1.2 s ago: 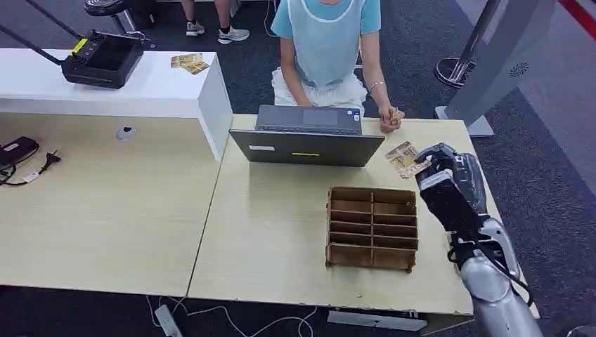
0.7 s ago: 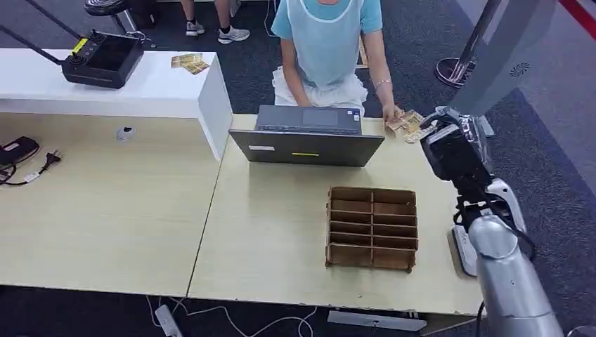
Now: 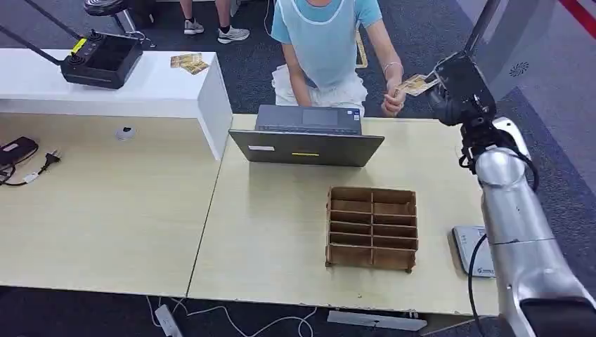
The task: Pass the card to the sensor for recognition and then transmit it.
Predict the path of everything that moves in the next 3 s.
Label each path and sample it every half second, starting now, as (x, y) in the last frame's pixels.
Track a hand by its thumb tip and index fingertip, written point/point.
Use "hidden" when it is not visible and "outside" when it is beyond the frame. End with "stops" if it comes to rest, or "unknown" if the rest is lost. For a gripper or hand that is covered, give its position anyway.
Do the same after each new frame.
yellow printed card: (418, 85) (425, 73) (429, 77) (431, 78) (421, 70) (413, 80) (399, 119)
second yellow printed card: (400, 90) (403, 81) (403, 86) (403, 90) (400, 88) (397, 96) (389, 122)
right robot hand: (430, 88)/(426, 79) (432, 77)/(431, 66) (431, 83)/(435, 67) (430, 89)/(441, 67) (437, 91)/(459, 60) (465, 87)/(495, 49) (476, 116)/(523, 68)
human hand on the right: (395, 93)/(404, 92) (415, 74)/(426, 78) (421, 77)/(428, 83) (424, 79)/(429, 86) (418, 76)/(429, 81) (408, 86)/(419, 92) (393, 118)/(405, 126)
human hand on the left: (314, 111)/(310, 116) (314, 111)/(310, 116) (314, 111)/(310, 116) (314, 111)/(310, 116) (314, 110)/(310, 116) (315, 107)/(312, 113) (319, 97)/(322, 104)

